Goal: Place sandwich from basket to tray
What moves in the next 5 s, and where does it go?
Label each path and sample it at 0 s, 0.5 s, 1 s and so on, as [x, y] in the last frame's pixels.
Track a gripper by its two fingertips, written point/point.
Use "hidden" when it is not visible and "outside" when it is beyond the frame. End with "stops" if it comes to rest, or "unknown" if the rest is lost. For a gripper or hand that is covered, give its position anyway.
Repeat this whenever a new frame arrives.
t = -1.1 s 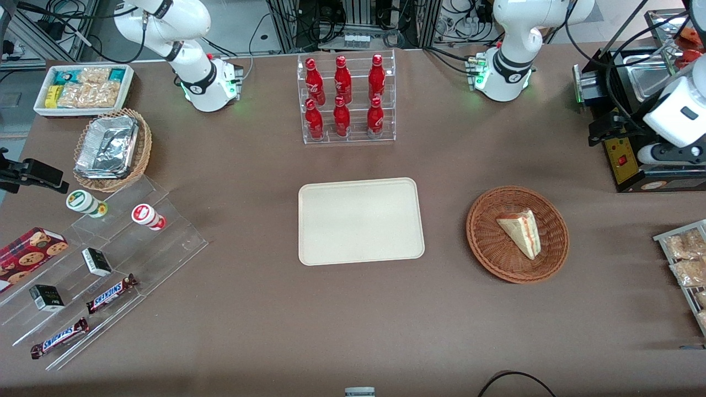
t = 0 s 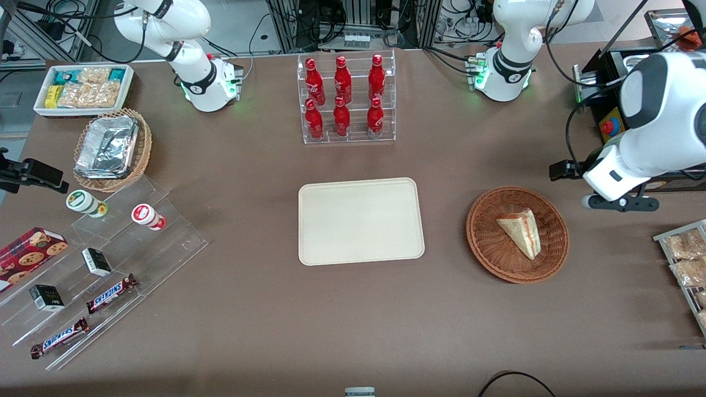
triangular sandwich: [522, 232] [522, 232] [522, 232] [522, 232] [522, 232] [521, 231] [521, 229] [520, 228] [479, 226] [431, 224] [377, 223]
gripper: [553, 177]/[591, 179] [535, 199]/[569, 200] [526, 216]/[558, 210] [525, 226]/[548, 207] [516, 231]/[535, 209] [512, 233]/[531, 213] [511, 234]/[525, 220] [518, 221]/[524, 216] [488, 210]/[493, 208] [420, 205]/[425, 205] [371, 204]/[376, 203]

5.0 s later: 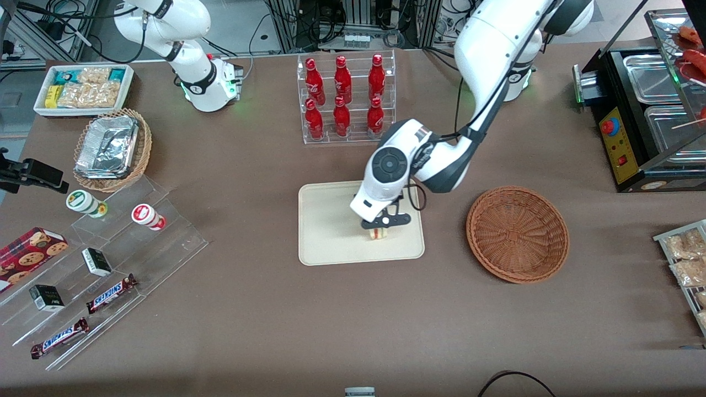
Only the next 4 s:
triangular sandwich: [377, 223] [368, 227] stops
gripper: [372, 204]/[377, 204] [362, 209]/[367, 208] [360, 214]/[365, 213] [355, 216]/[370, 212] [347, 212]/[377, 205] [353, 190]/[387, 184] [432, 196]/[469, 194] [510, 182]/[551, 185] [543, 158]/[586, 165]

